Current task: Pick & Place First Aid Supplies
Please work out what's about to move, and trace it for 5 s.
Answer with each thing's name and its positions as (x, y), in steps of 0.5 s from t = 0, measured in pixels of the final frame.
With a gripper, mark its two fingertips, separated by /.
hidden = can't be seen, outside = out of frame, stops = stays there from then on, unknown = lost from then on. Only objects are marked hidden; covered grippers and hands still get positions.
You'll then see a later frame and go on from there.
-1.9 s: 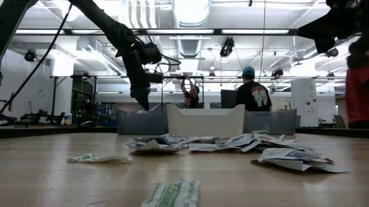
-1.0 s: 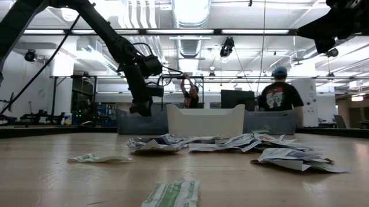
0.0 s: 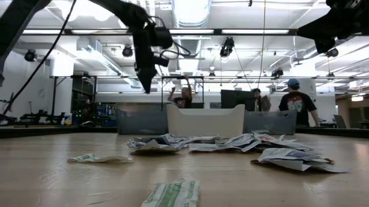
blue-striped bandage packet: (172, 140) (172, 140) (172, 140) (172, 140) (172, 140) (171, 139) (170, 138) (180, 130) (186, 119) (182, 104) (178, 90)
robot's left gripper: (148, 90)/(148, 92) (154, 76)/(156, 74) (174, 88)/(180, 85) (161, 118)/(168, 117) (162, 123)/(169, 122) (158, 141)/(164, 141) (160, 141)/(160, 141) (167, 127)/(167, 127) (187, 102)/(187, 102) (218, 65)/(218, 65) (179, 66)/(179, 66)

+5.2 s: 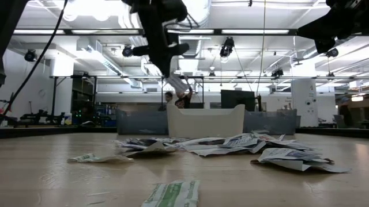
blue-striped bandage packet: (176, 84) (162, 97) (151, 108) (150, 117) (149, 122) (147, 125) (148, 130) stops
robot's left gripper: (168, 74)/(168, 74) (151, 90)/(151, 90) (146, 100)/(146, 100) (143, 111)/(143, 111) (142, 114)/(142, 114) (140, 116)/(141, 116) (147, 105)/(152, 104) (165, 74)/(169, 71) (173, 60)/(179, 54) (169, 77)/(178, 71) (166, 110)/(176, 106)

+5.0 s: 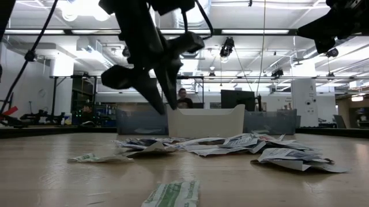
white and blue bandage packet: (163, 141) (163, 141) (165, 139) (161, 139) (155, 138) (156, 131) (173, 86) (203, 52) (227, 40) (214, 49) (196, 64)
robot's left gripper: (166, 110)/(176, 106) (154, 125)/(163, 124) (149, 141)/(158, 141) (148, 146)/(154, 147) (153, 142)/(153, 142) (158, 129)/(158, 129) (172, 89)/(172, 89) (199, 54)/(199, 54) (221, 38)/(221, 38) (208, 47)/(208, 47) (189, 62)/(189, 62)

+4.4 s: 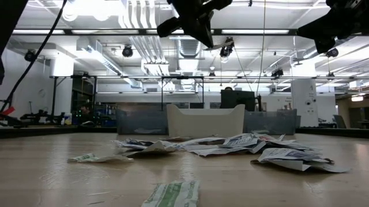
white and blue bandage packet: (218, 47) (200, 61) (182, 76) (163, 95) (155, 109) (155, 117) (155, 119) (156, 121) (157, 123) (157, 125) (156, 128)
robot's left gripper: (211, 44)/(211, 44) (193, 60)/(193, 60) (179, 70)/(179, 70) (159, 87)/(159, 87) (150, 106)/(150, 106) (150, 111)/(150, 111) (153, 110)/(153, 110) (153, 110)/(153, 110) (152, 115)/(152, 115) (150, 116)/(154, 117) (149, 109)/(155, 110)

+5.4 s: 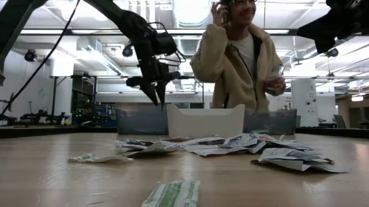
robot's left gripper: (157, 102)/(163, 101) (173, 81)/(178, 79) (181, 74)/(187, 70) (183, 70)/(190, 65) (174, 87)/(182, 82) (165, 106)/(173, 102) (172, 101)/(179, 98) (176, 104)/(182, 103) (171, 108)/(179, 107) (170, 111)/(178, 110) (170, 113)/(178, 113)

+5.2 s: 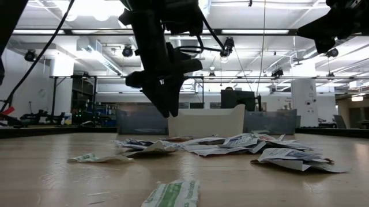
small printed first aid packet: (177, 139) (177, 139) (177, 139) (177, 139) (177, 139) (177, 139) (177, 139) (176, 138) (169, 138) (161, 125) (161, 108)
robot's left gripper: (169, 114)/(176, 114) (156, 119)/(165, 119) (156, 119)/(165, 118) (156, 119)/(166, 118) (156, 119)/(166, 118) (168, 117)/(178, 115) (163, 132)/(173, 131) (158, 143)/(168, 143) (153, 144)/(158, 145) (148, 135)/(148, 135) (166, 91)/(166, 91)

